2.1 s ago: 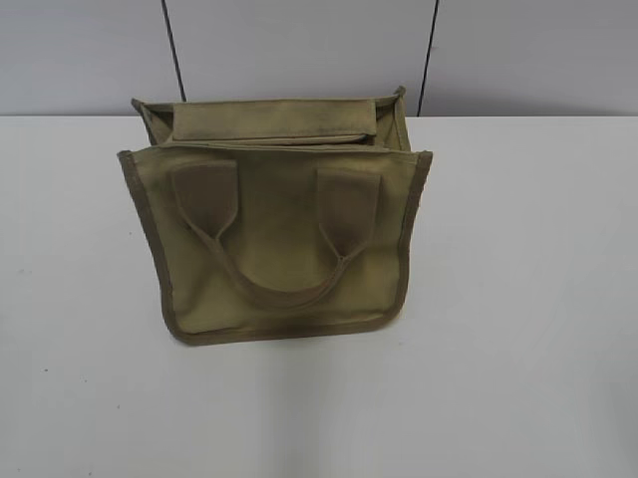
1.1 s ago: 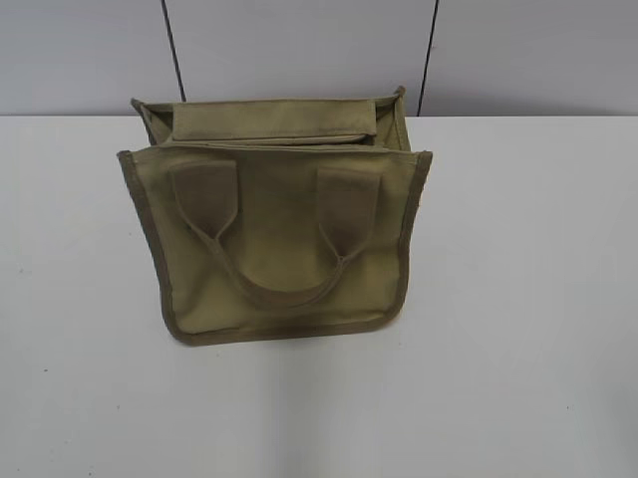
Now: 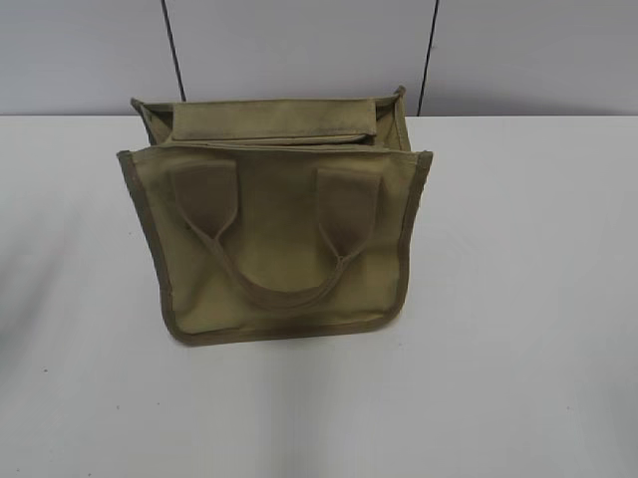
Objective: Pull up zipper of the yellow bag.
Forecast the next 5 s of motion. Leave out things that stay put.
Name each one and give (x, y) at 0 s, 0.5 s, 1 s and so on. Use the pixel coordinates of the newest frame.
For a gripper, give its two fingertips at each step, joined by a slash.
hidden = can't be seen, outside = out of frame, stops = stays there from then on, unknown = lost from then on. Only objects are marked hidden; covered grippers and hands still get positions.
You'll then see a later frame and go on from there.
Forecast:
robot's left gripper: outside (54, 152)/(82, 158) (97, 194)/(121, 207) (144, 236)/(161, 253) (175, 224)/(189, 239) (182, 211)/(189, 217) (184, 216)/(184, 217) (136, 167)/(136, 167) (91, 114)/(92, 115) (108, 108)/(108, 109) (108, 95)/(109, 95)

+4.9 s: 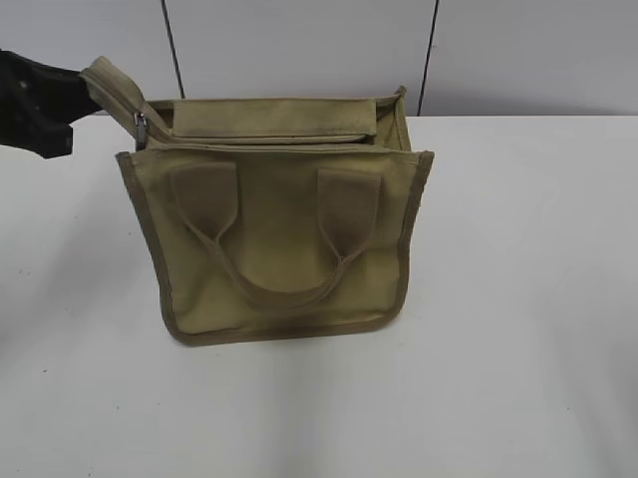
robot's left gripper: (107, 92)/(108, 92) (111, 102)/(111, 103) (98, 92)/(98, 92) (98, 80)/(99, 81) (102, 79)/(102, 79) (104, 78)/(104, 78) (109, 76)/(109, 76) (109, 76)/(110, 77) (94, 85)/(95, 85) (92, 84)/(92, 85) (106, 81)/(107, 81)
robot's right gripper: outside outside (406, 133)/(461, 136) (181, 72)/(218, 77) (120, 98)/(151, 104) (118, 121)/(148, 127) (111, 136)/(136, 141) (134, 138)/(134, 138) (137, 137)/(137, 137) (137, 130)/(137, 130) (139, 147)/(142, 147)

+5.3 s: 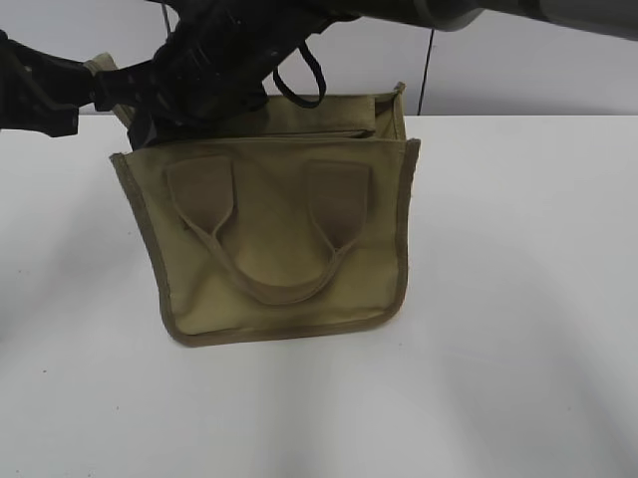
yellow canvas bag: (271, 211) (277, 213) (278, 214) (282, 213) (288, 209) (290, 207) (287, 210) (285, 211) (283, 213) (281, 214) (278, 216)
robot's left gripper: (107, 81)/(107, 81) (107, 81)/(108, 81) (102, 84)/(102, 84) (91, 83)/(91, 84) (90, 83)/(91, 83) (92, 82)/(93, 83) (91, 83)/(91, 84) (89, 84)/(92, 85) (49, 180)/(94, 192) (39, 211)/(82, 221) (3, 293)/(44, 304)
robot's right gripper: (136, 147)/(145, 147) (170, 143)/(172, 143) (168, 150)/(168, 150) (177, 119)/(177, 119) (295, 129)/(295, 129) (342, 143)/(342, 143) (392, 163)/(392, 163) (396, 161)/(400, 159) (378, 126)/(423, 113) (417, 29)/(469, 16) (509, 94)/(567, 71)

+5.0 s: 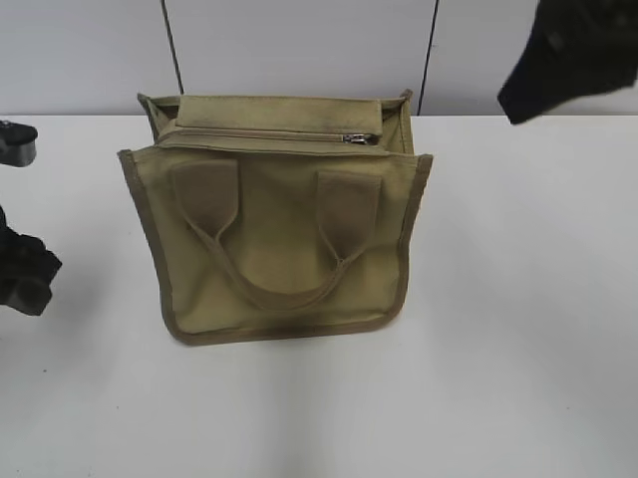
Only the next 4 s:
robot's left gripper: (5, 293)/(45, 304) outside outside outside outside outside outside stops
robot's right gripper: (515, 108)/(573, 84) outside outside outside outside outside outside outside outside

